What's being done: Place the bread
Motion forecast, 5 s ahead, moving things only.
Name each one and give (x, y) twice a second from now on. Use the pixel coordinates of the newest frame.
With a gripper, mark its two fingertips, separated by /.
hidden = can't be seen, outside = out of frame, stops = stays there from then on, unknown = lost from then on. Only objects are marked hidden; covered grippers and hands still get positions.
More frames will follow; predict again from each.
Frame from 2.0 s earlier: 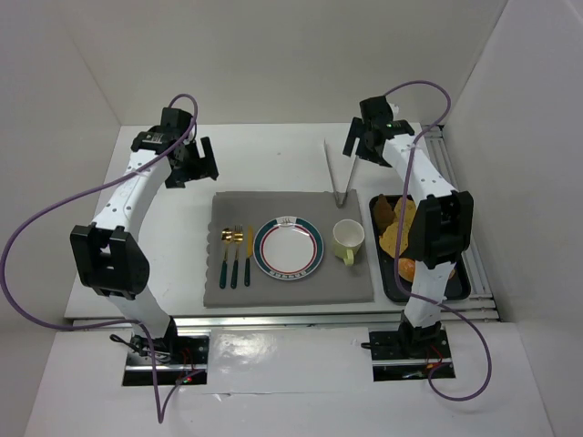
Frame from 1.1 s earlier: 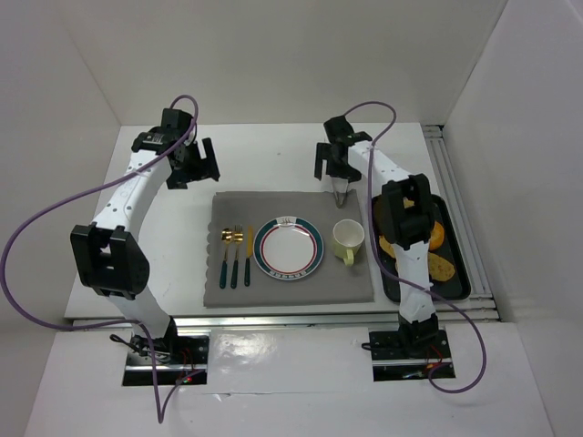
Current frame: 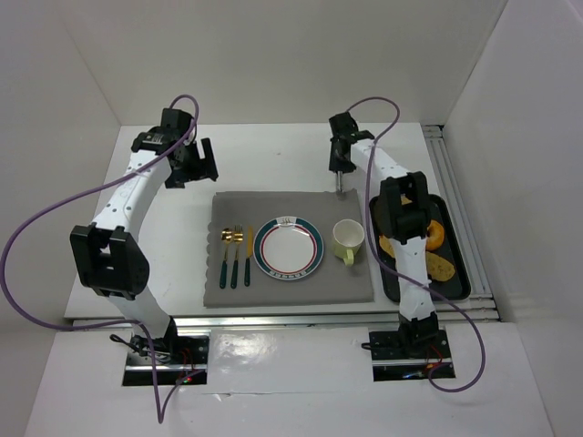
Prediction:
metal tongs: (339, 164) (389, 141) (396, 165) (388, 191) (389, 195) (388, 185) (325, 195) (293, 219) (315, 211) (399, 199) (409, 209)
brown croissant: (383, 213) (383, 213) (383, 213) (383, 213) (383, 213) (383, 203) (312, 209) (277, 234) (278, 236) (283, 234) (284, 233)
robot's right gripper: (336, 171)/(343, 171) (384, 144)/(392, 146) (390, 193)/(403, 196) (383, 203)/(399, 204) (385, 210)/(395, 210) (388, 194)/(398, 195) (324, 185)/(333, 183) (295, 229)/(302, 225) (293, 202)/(307, 197) (398, 189)/(411, 193) (401, 231)/(413, 237)

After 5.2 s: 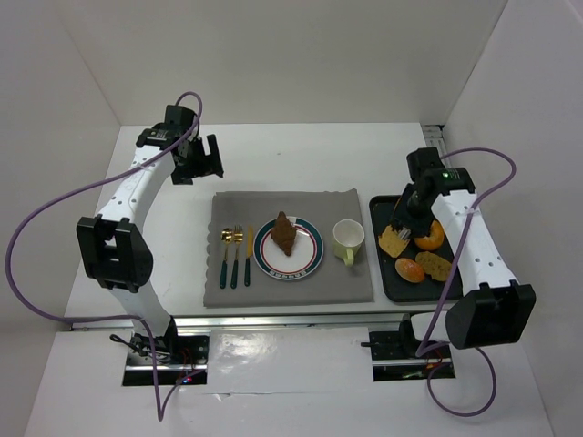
metal tongs: (406, 215) (402, 211) (397, 204) (399, 201) (408, 202) (418, 198) (408, 187) (353, 193) (327, 224) (321, 237) (325, 200)
thick bread slice with orange crust: (406, 214) (407, 215) (408, 216) (409, 217) (410, 218) (418, 210) (403, 184) (332, 183) (303, 215) (302, 229) (302, 229)
yellow bread slice: (394, 239) (396, 239) (400, 238) (403, 237) (405, 237) (406, 233) (404, 229) stops
robot's right gripper: (396, 229)/(408, 235) (390, 225)/(403, 230) (390, 203)/(403, 207) (392, 220)/(401, 222) (405, 214)/(410, 215) (416, 206)/(421, 208) (414, 192)/(419, 194) (337, 197)/(341, 197) (326, 237)/(330, 235) (320, 248)/(332, 245) (324, 211)/(335, 208)

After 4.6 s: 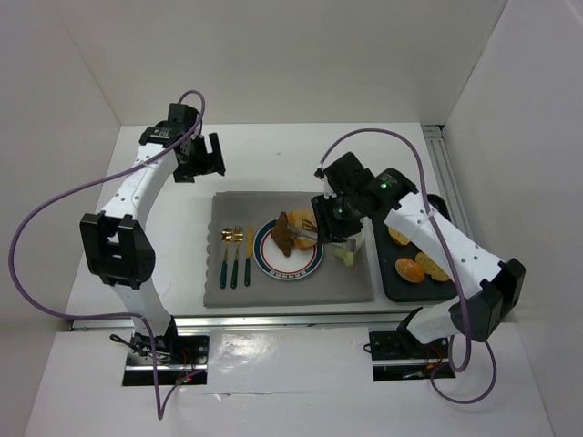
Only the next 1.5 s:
metal tongs: (321, 237) (326, 192) (330, 160) (341, 162)
robot's right gripper: (320, 243)/(332, 239) (325, 198)/(336, 196) (326, 164)/(335, 164) (331, 152)/(354, 153)

